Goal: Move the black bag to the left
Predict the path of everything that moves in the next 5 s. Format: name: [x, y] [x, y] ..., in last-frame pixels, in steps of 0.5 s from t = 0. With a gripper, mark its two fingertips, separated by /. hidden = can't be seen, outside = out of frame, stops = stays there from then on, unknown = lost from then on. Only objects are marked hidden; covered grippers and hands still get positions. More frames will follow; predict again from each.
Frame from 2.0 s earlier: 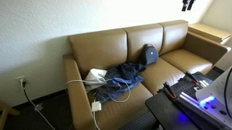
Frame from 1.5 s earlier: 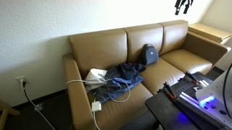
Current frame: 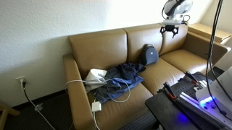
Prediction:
gripper: [172, 38]/[163, 37] [172, 38]/[163, 37] [164, 47]/[157, 45] [156, 45]/[152, 41] [155, 47]/[152, 42] [154, 49]/[151, 44] [152, 49]/[150, 44] [154, 48]/[152, 44] [155, 50]/[153, 47] [153, 48]/[151, 45] [152, 49]/[150, 45]

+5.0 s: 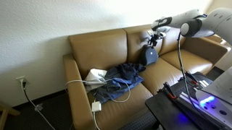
black zippered bag: [150, 56] [150, 56] [150, 56] [150, 54] [150, 45] [146, 43] [141, 48] [127, 58] [112, 61] [111, 61] [107, 60]
gripper: [152, 49]/[150, 45] [151, 47]/[150, 45] [150, 47]/[150, 46] [150, 45]/[149, 44] [151, 34]/[150, 33] [145, 31]/[143, 30] [143, 35]/[140, 34] [127, 45]/[125, 44] [114, 47]/[111, 46] [113, 47]/[110, 47] [108, 49]/[106, 49]

